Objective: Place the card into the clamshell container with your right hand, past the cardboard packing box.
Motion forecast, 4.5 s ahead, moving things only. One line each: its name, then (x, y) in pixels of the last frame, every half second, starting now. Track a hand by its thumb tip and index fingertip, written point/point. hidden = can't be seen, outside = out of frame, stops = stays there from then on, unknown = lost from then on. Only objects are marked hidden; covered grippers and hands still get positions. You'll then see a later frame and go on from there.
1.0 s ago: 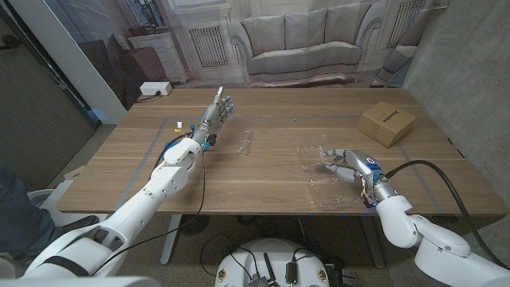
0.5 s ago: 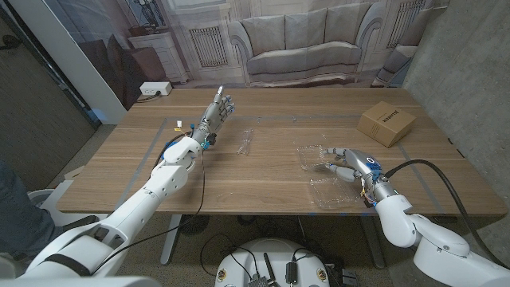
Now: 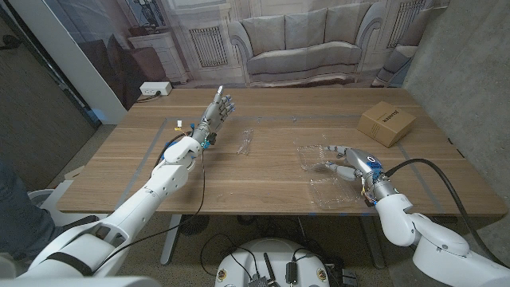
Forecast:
right robot hand: (325, 164)/(324, 148) (326, 166)/(326, 148) (329, 166)/(328, 148) (334, 166)/(331, 147) (335, 167)/(334, 147) (341, 163)/(339, 143) (341, 156)/(342, 138) (337, 147)/(342, 130) (333, 140)/(339, 123) (331, 137)/(337, 120)

